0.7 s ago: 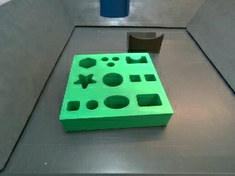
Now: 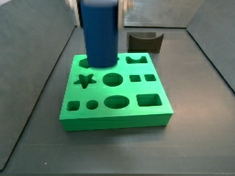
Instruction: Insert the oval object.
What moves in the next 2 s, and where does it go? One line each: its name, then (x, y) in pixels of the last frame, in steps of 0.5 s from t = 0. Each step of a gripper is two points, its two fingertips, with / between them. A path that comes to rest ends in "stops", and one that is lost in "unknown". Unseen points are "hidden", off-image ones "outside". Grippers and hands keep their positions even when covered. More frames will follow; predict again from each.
blue oval peg: (101, 32) (106, 57) (111, 82) (117, 83) (117, 96)
robot gripper: (80, 28)/(120, 29) (87, 53)/(123, 55) (94, 79)/(127, 82) (101, 79)/(133, 83) (103, 94)/(133, 99)

